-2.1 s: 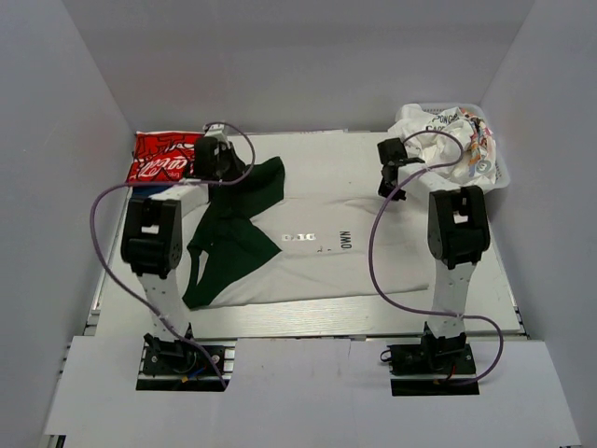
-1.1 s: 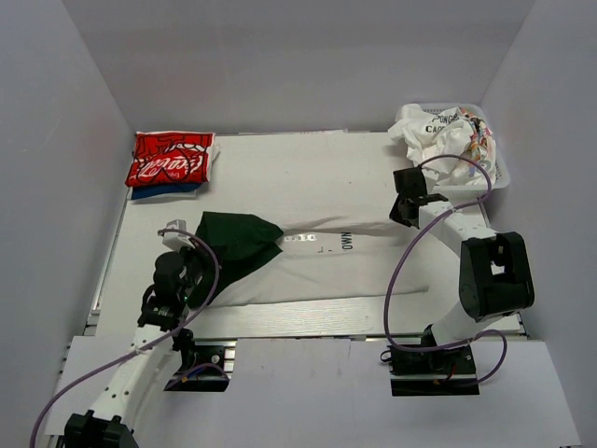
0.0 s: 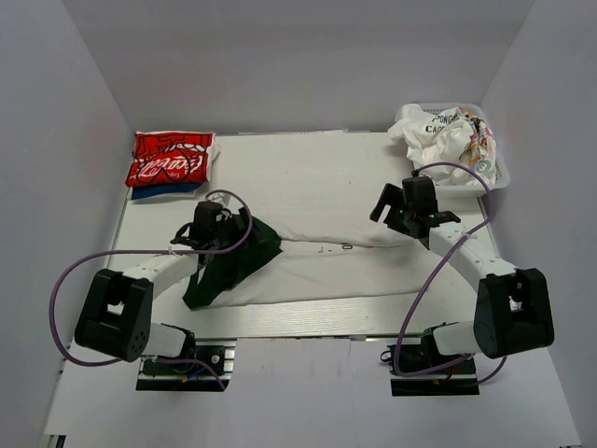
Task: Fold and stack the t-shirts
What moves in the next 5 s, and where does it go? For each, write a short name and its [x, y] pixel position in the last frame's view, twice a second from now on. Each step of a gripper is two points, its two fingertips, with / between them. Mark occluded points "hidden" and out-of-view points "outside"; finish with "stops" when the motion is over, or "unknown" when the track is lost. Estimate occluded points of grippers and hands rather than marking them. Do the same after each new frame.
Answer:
white t-shirt with green sleeves: [304, 261] [305, 263] [306, 263] [306, 263] [306, 263] [306, 263] [306, 263] [306, 262] [309, 255] [317, 234] [304, 230]
robot's left gripper: [244, 247]/[266, 238] [280, 287]/[299, 290] [229, 286]/[256, 274] [222, 296]/[240, 286] [237, 284]/[237, 284] [245, 286]/[245, 286] [233, 303]/[247, 296] [227, 284]/[255, 272] [237, 247]/[263, 236] [299, 161]/[319, 154] [310, 161]/[327, 152]
robot's right gripper: [372, 214]/[397, 225] [370, 216]/[395, 225] [331, 236]/[356, 238] [280, 275]/[300, 271] [278, 271]/[284, 270] [279, 267]/[279, 267] [283, 276]/[298, 274] [316, 239]/[343, 241] [344, 221]/[368, 227] [315, 278]/[340, 277] [298, 302]/[321, 293]

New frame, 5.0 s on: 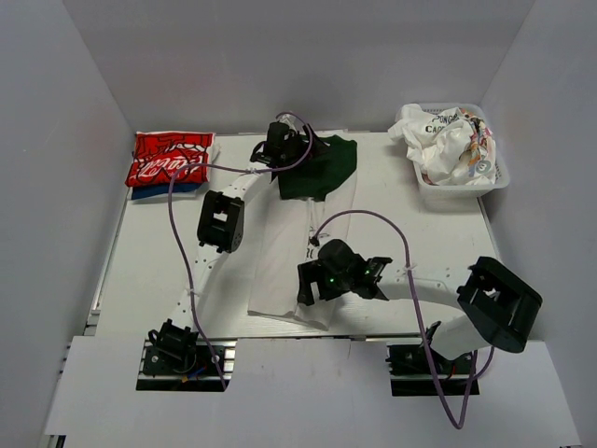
white t-shirt with green sleeves: [304, 231] [300, 229] [300, 229] [300, 229] [300, 229] [301, 225] [302, 204] [302, 194] [302, 191] [302, 191] [302, 183]
robot's left gripper: [310, 161]/[327, 152] [298, 161]/[317, 151] [264, 183]/[287, 176] [242, 296]/[265, 287] [256, 317]/[256, 317] [260, 306]/[260, 306] [273, 242]/[273, 242] [278, 194]/[278, 194] [260, 193]/[277, 185] [229, 225]/[254, 212] [229, 236]/[254, 223]
robot's right gripper: [298, 300]/[321, 292] [298, 309]/[318, 292] [314, 306]/[337, 293] [319, 332]/[338, 317] [324, 324]/[335, 318] [329, 313]/[329, 313] [331, 248]/[331, 248] [337, 210]/[337, 210] [328, 193]/[355, 194] [299, 221]/[324, 218] [302, 165]/[327, 167]

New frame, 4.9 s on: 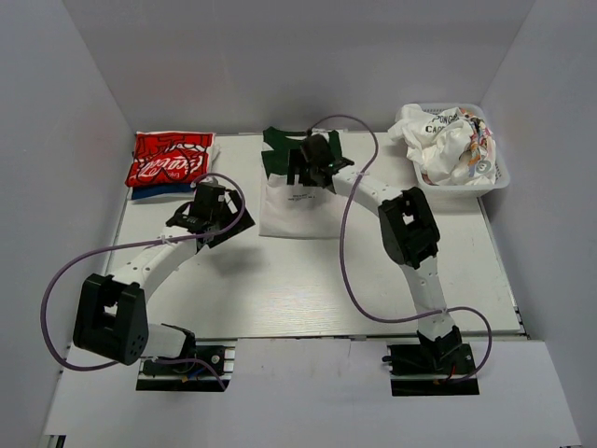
white t-shirt with green sleeves: [302, 183] [302, 183] [304, 192] [306, 207] [304, 210] [302, 204] [301, 199] stops
robot's left gripper: [227, 236]/[252, 223] [245, 238]/[267, 229] [267, 231]/[267, 231] [266, 248]/[266, 248] [265, 231]/[265, 231] [260, 176]/[260, 176] [266, 161]/[266, 161] [250, 171]/[273, 161] [271, 175]/[291, 166] [263, 169]/[284, 160] [246, 174]/[270, 166]
robot's right gripper: [291, 179]/[316, 180] [325, 210]/[350, 214] [326, 227]/[345, 232] [341, 248]/[341, 248] [342, 244]/[342, 244] [337, 192]/[337, 192] [336, 173]/[343, 176] [328, 176]/[349, 181] [311, 173]/[328, 179] [323, 166]/[335, 176] [344, 182]/[364, 188]

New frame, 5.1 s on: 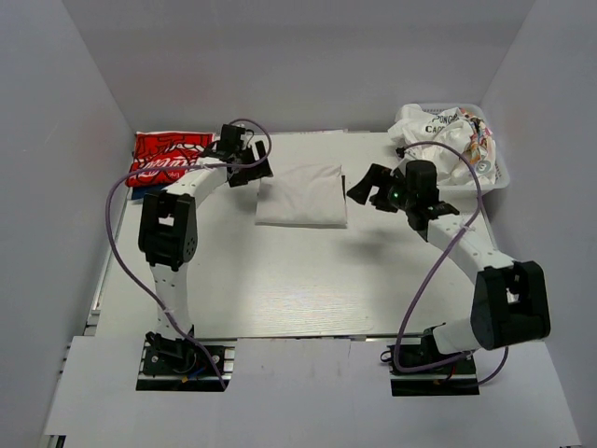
white t-shirt with green sleeves: [301, 195] [301, 195] [298, 192] [259, 174] [221, 156] [212, 151] [201, 143] [181, 147] [171, 147] [168, 150] [168, 151]
robot's left gripper: [248, 182]/[272, 175] [264, 196]/[277, 193] [267, 190]/[268, 190] [225, 155]/[226, 155] [199, 123]/[200, 123] [194, 118]/[195, 119] [181, 103]/[182, 103] [156, 120]/[157, 120] [134, 124]/[136, 124] [122, 121]/[152, 122] [215, 193]/[242, 188]
robot's right gripper: [348, 192]/[369, 197] [353, 205]/[375, 209] [359, 208]/[383, 212] [361, 208]/[385, 212] [361, 211]/[385, 214] [359, 216]/[383, 220] [359, 219]/[383, 224] [361, 218]/[385, 224] [358, 222]/[382, 228] [359, 218]/[383, 224] [371, 216]/[395, 224]

